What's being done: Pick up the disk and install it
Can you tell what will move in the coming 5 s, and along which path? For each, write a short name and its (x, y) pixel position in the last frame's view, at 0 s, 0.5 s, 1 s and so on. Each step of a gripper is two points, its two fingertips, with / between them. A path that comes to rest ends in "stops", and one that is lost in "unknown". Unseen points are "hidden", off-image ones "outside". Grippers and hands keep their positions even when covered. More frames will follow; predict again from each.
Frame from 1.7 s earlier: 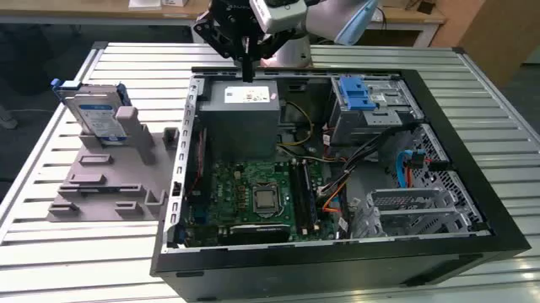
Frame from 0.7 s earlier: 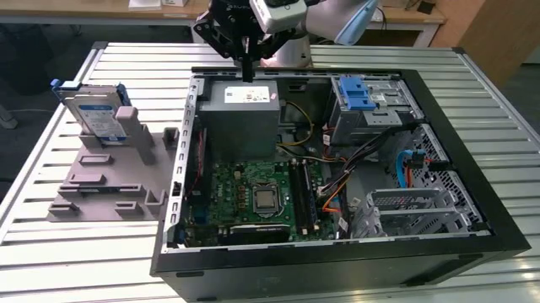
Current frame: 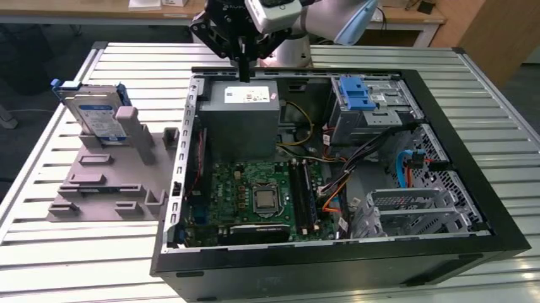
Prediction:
gripper: (247, 80)/(247, 80) (244, 80)/(243, 80) (241, 79)/(241, 79) (239, 78)/(238, 78) (236, 78)/(236, 78) (233, 78)/(233, 78) (232, 78)/(231, 78) stops

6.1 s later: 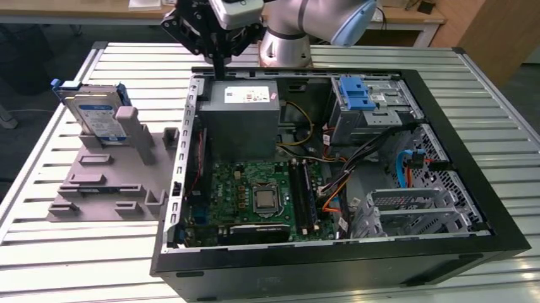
gripper: (223, 77)/(223, 77) (221, 77)/(221, 77) (220, 76)/(219, 76) (218, 76)/(217, 76) (216, 76)/(216, 76) (214, 75)/(214, 75) (212, 75)/(212, 75) (209, 75)/(209, 75) (206, 75)/(206, 75) (203, 74)/(203, 74) (200, 74)/(199, 74)

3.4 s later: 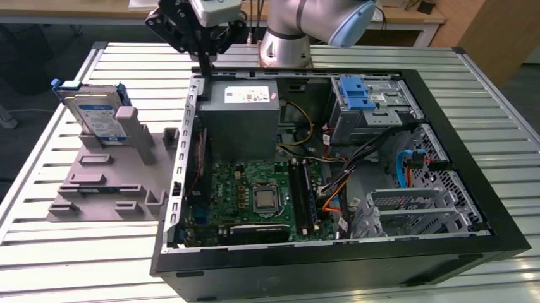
gripper: (210, 75)/(210, 75) (207, 75)/(206, 75) (204, 74)/(203, 74) (200, 74)/(200, 74) (196, 74)/(196, 74) (192, 74)/(192, 74) (188, 73)/(188, 73) (183, 73)/(183, 73) (178, 72)/(177, 72) stops

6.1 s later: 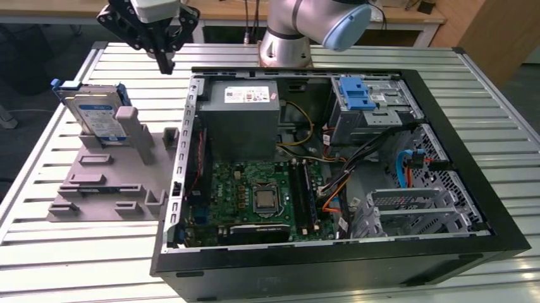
gripper: (170, 72)/(170, 72) (168, 72)/(168, 72) (166, 72)/(166, 72) (164, 72)/(164, 72) (162, 72)/(162, 72) (160, 73)/(160, 73) (158, 73)/(158, 73) (156, 73)/(155, 72) (153, 72)/(153, 72) (150, 72)/(150, 72) (147, 72)/(147, 72)

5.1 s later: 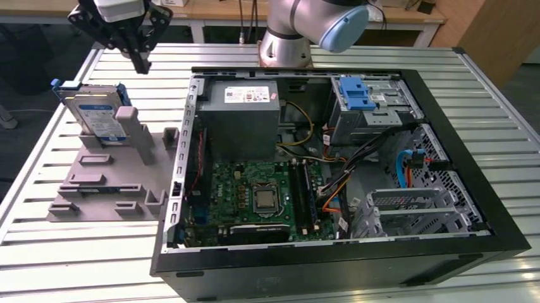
gripper: (147, 72)/(146, 72) (144, 72)/(144, 72) (141, 72)/(141, 72) (138, 72)/(138, 72) (134, 71)/(133, 71) (130, 71)/(129, 71) (126, 71)/(126, 71) (126, 71)/(126, 71) (124, 71)/(124, 71) (120, 71)/(120, 71) (116, 71)/(116, 71)

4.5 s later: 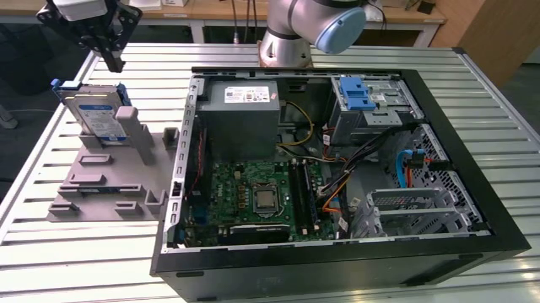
gripper: (120, 71)/(120, 71) (116, 71)/(116, 71) (111, 70)/(110, 70) (104, 69)/(104, 69) (99, 69)/(99, 69) (98, 69)/(98, 69) (92, 69)/(92, 69) (81, 70)/(81, 70) (74, 70)/(74, 70) (69, 70)/(68, 70) (66, 69)/(66, 69)

